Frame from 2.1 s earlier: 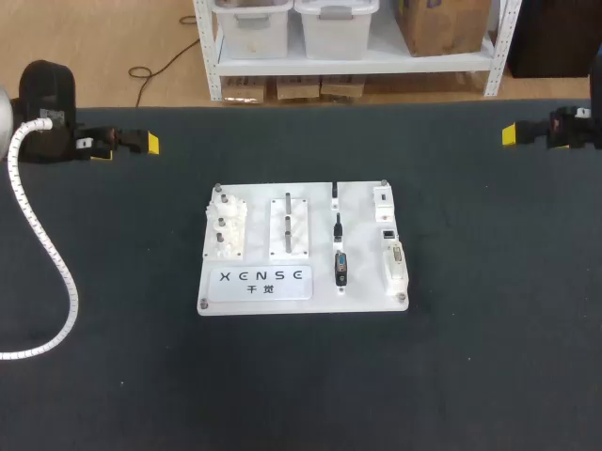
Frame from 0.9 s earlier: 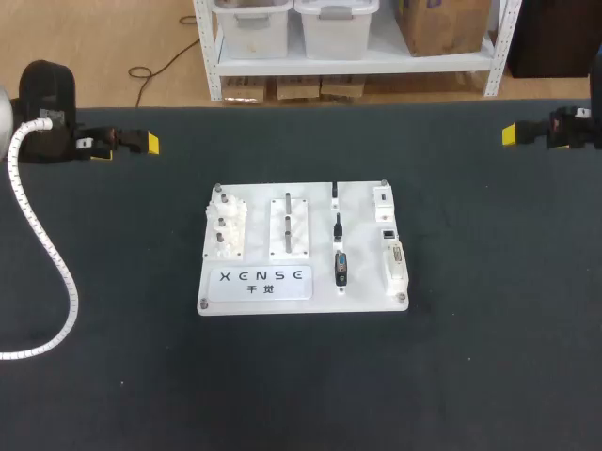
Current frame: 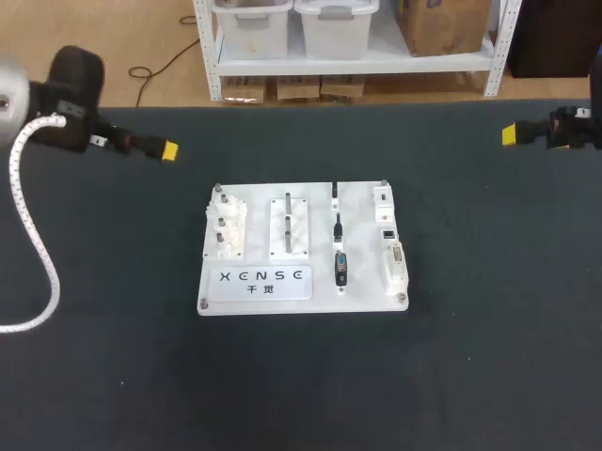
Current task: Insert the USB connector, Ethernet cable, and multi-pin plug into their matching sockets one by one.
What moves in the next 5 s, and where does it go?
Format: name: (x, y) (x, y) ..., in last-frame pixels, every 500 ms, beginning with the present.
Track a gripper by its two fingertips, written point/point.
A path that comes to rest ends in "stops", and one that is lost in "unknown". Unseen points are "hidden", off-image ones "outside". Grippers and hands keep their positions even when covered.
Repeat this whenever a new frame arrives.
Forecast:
robot's left gripper: (134, 141)/(173, 154) (177, 149)/(197, 182) (222, 167)/(219, 209) (227, 167)/(224, 206) stops
robot's right gripper: (507, 138)/(548, 141) (507, 138)/(548, 141) (507, 138)/(548, 141) (507, 138)/(548, 141) (507, 138)/(548, 141) (507, 138)/(548, 141) (497, 141)/(538, 141) (393, 145)/(441, 147) (325, 173)/(377, 169) (316, 180)/(368, 176) (317, 181)/(369, 176)

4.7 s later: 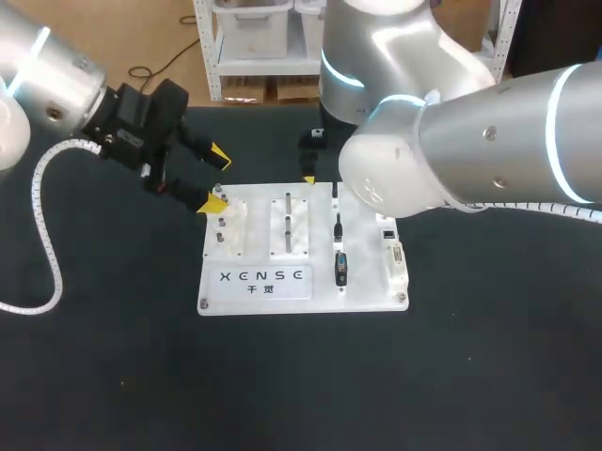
robot's right gripper: (316, 181)/(368, 176) (317, 181)/(369, 176) (316, 181)/(368, 177) (316, 161)/(368, 161) (310, 166)/(361, 165) (318, 185)/(370, 182) (314, 197)/(366, 192) (314, 194)/(366, 190) (317, 197)/(368, 191) (331, 192)/(350, 190) (331, 191)/(343, 190)

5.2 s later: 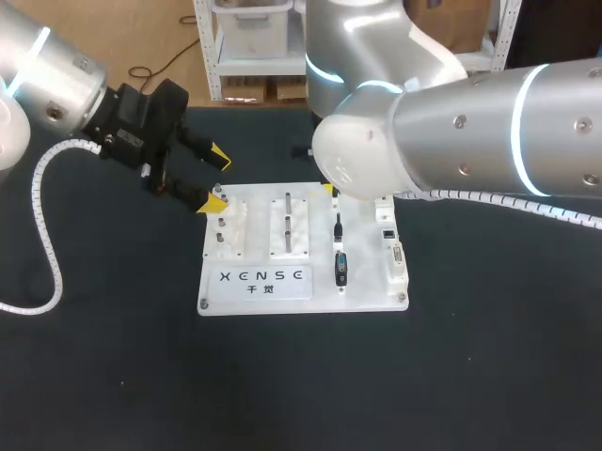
small black USB connector: (335, 191) (346, 177) (381, 183) (386, 189) (385, 189) (384, 191) (384, 191) hidden hidden hidden hidden
robot's right gripper: (334, 190)/(339, 189) (345, 170)/(350, 170) (382, 182)/(387, 181) (385, 188)/(390, 188) (385, 187)/(390, 187) (385, 191)/(390, 190) (383, 191)/(388, 191) (338, 179)/(377, 177) (315, 212)/(371, 209) (320, 231)/(366, 231) (335, 231)/(344, 231)

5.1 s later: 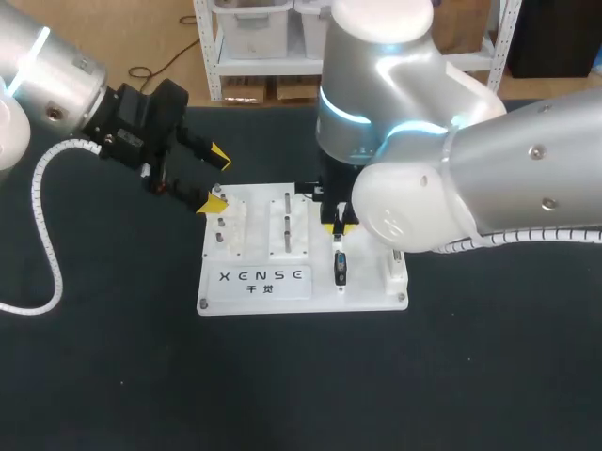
black Ethernet plug: (338, 225) (358, 207) (390, 213) (391, 217) (391, 221) (390, 223) (388, 224) (388, 224) hidden hidden hidden
robot's right gripper: (335, 229)/(344, 229) (357, 213)/(365, 212) (386, 218)/(395, 218) (389, 223)/(397, 223) (388, 227)/(396, 227) (388, 229)/(397, 229) (365, 211)/(394, 210) (327, 241)/(385, 238) (316, 261)/(374, 255) stops

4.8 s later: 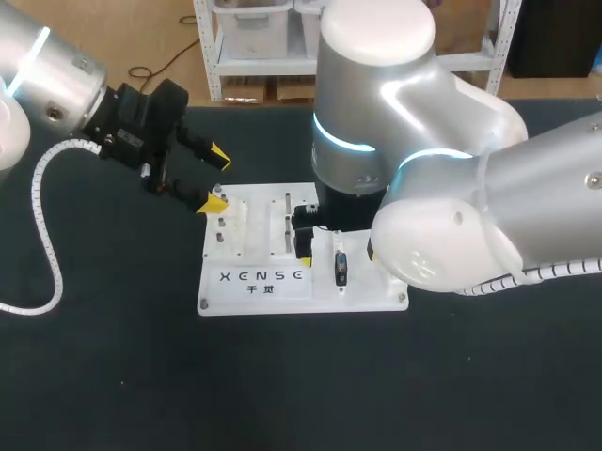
black and blue multi-pin plug: (340, 269) (340, 269) (340, 269) (340, 250) (391, 244) (394, 246) (397, 248) (399, 249) stops
robot's right gripper: (314, 262)/(371, 255) (317, 265)/(375, 262) (331, 267)/(352, 266) (337, 248)/(348, 248) (387, 242)/(398, 242) (397, 242)/(408, 242) (396, 244)/(407, 244) (395, 245)/(407, 245) (396, 243)/(407, 243) (396, 246)/(408, 246) (401, 251)/(412, 251)

